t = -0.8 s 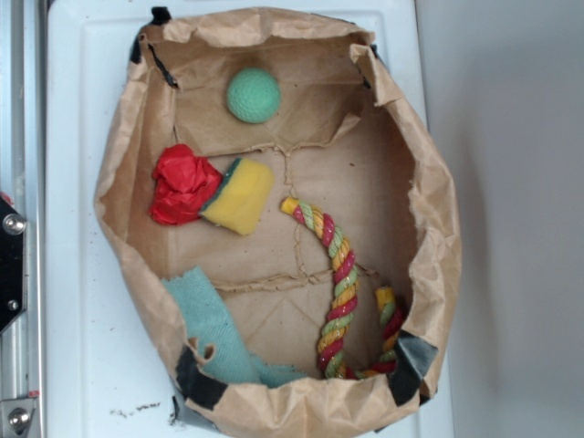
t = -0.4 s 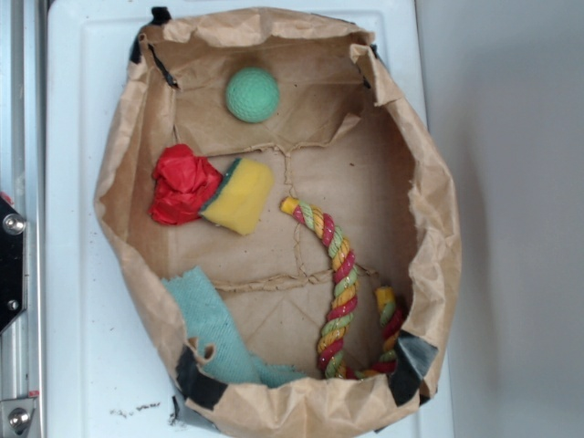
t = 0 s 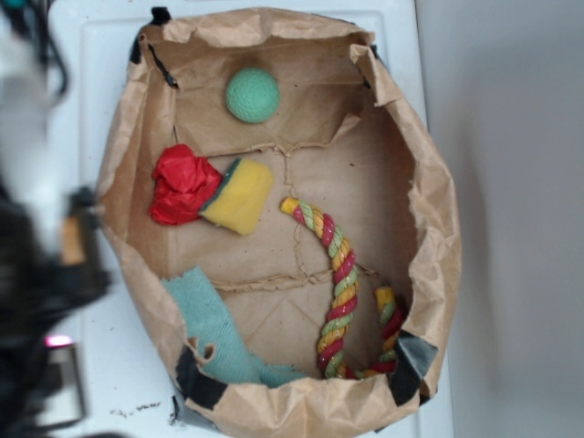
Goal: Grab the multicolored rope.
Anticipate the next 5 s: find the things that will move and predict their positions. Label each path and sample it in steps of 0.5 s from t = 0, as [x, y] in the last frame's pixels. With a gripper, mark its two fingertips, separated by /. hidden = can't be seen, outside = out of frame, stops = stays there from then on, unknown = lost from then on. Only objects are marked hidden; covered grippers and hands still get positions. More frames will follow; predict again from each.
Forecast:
black robot gripper: outside outside [274, 312]/[278, 212] [267, 293]/[288, 200] [261, 273]/[297, 188] [261, 257]/[311, 181] [290, 257]/[342, 190] [306, 256]/[359, 198] [305, 255]/[357, 202] [305, 251]/[347, 208] [309, 247]/[340, 215]

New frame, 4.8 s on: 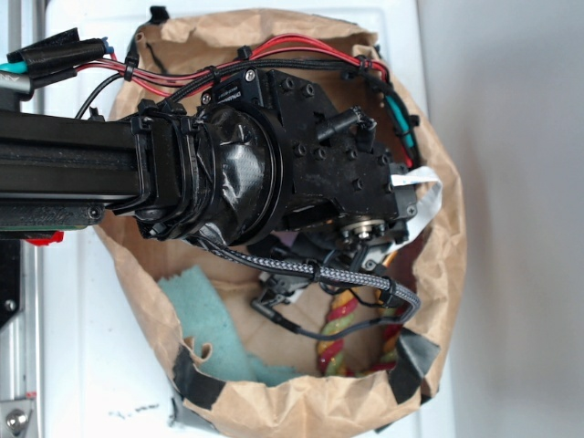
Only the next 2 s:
multicolored twisted rope: [344, 299] [341, 300] [339, 302] [331, 300] [320, 297]
black robot gripper: [309, 247]/[342, 213] [309, 246]/[336, 218] [309, 245]/[329, 222] [290, 243]/[308, 222] [258, 241]/[277, 218]

